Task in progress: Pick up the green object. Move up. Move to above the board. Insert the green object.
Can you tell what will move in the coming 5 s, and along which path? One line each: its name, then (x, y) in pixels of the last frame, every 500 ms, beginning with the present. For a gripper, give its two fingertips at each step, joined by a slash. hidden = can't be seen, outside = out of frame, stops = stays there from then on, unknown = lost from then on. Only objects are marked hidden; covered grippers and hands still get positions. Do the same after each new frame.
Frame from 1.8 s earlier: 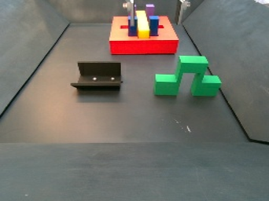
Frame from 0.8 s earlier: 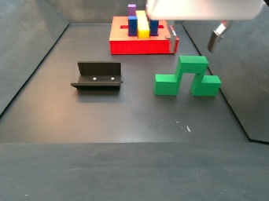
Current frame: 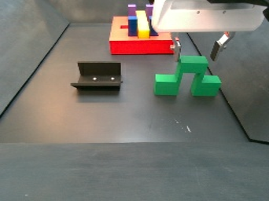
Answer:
green arch-shaped block: (187, 77) (187, 77) (192, 76) (193, 76) (194, 75) (194, 75) (203, 48) (210, 29) hidden hidden hidden
gripper: (175, 59)/(211, 59) (176, 66)/(210, 65) (182, 71)/(203, 70) (186, 69)/(201, 69) (186, 69)/(201, 68) (187, 69)/(202, 69) (192, 52)/(209, 51) outside outside outside outside

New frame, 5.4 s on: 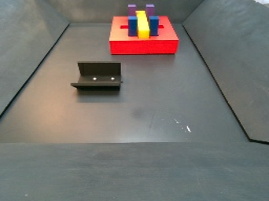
green arch-shaped block: hidden hidden (142, 2) (142, 5) (141, 6) (141, 8) (142, 9) (141, 11) (141, 12) (142, 14) (142, 16)
gripper: outside outside outside outside outside outside outside (135, 2)/(145, 1) (135, 2)/(145, 2) (135, 6)/(146, 6) (136, 7)/(146, 7)

